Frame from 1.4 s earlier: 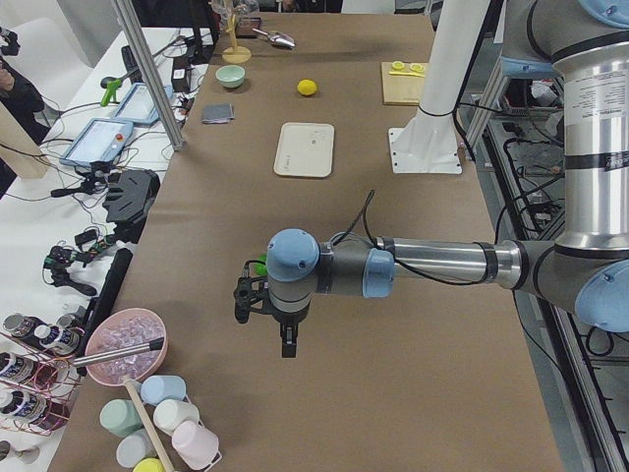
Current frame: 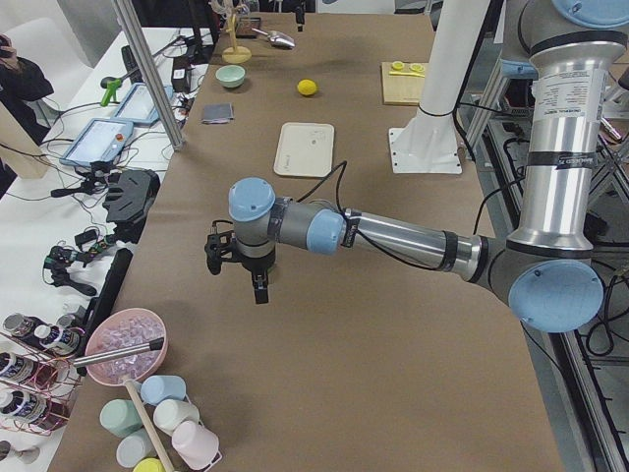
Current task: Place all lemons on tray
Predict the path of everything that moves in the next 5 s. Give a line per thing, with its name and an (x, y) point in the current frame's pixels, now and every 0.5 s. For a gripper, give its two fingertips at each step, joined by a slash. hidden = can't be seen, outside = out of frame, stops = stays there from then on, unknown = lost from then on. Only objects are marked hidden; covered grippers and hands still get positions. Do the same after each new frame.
green lime: hidden (263, 265) (263, 265) (263, 265) (263, 265) (263, 265) (263, 260) (259, 242) (269, 212) (284, 176) (296, 147)
left gripper: (261, 304)/(262, 295) (250, 271)/(251, 263) (249, 266)/(251, 257) (255, 273)/(257, 263) (261, 276)/(263, 264) (267, 277)/(266, 264) (269, 271)/(266, 258) (265, 252)/(263, 239) (273, 220)/(272, 210) (288, 184)/(286, 175) (294, 157)/(293, 149)
right gripper: (300, 31)/(300, 28) (296, 55)/(296, 50) (298, 72)/(298, 67) (303, 84)/(303, 79) (309, 90)/(308, 84) (309, 91)/(308, 85) (307, 93)/(305, 87) (300, 96)/(298, 90) (297, 105)/(295, 99) (295, 116)/(294, 110) (293, 122)/(292, 116)

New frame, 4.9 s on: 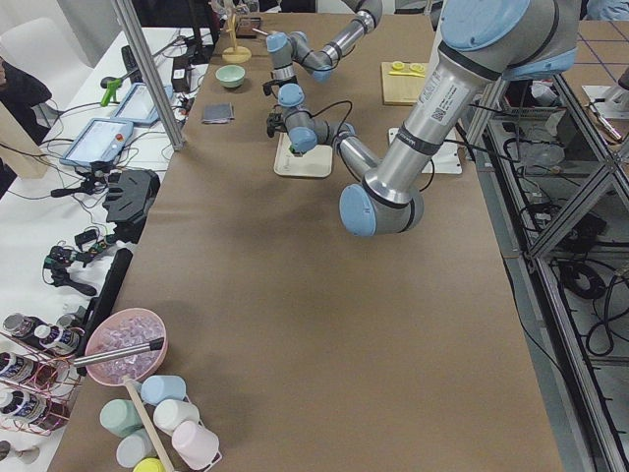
green lime: (296, 147) (298, 144) (300, 140) stops
left gripper: (299, 155)/(297, 147) (279, 164)/(279, 156) (260, 172)/(261, 165) (241, 181)/(244, 174) (225, 230)/(227, 222) (218, 284)/(221, 275) (223, 326)/(225, 316) (241, 334)/(242, 324) (259, 342)/(259, 332) (275, 350)/(275, 340) (283, 357)/(283, 347)
right gripper: (294, 125)/(293, 119) (289, 111)/(288, 106) (283, 97)/(283, 92) (278, 83)/(278, 79) (285, 71)/(286, 66) (290, 54)/(291, 49) (293, 39)/(294, 35) outside outside outside outside

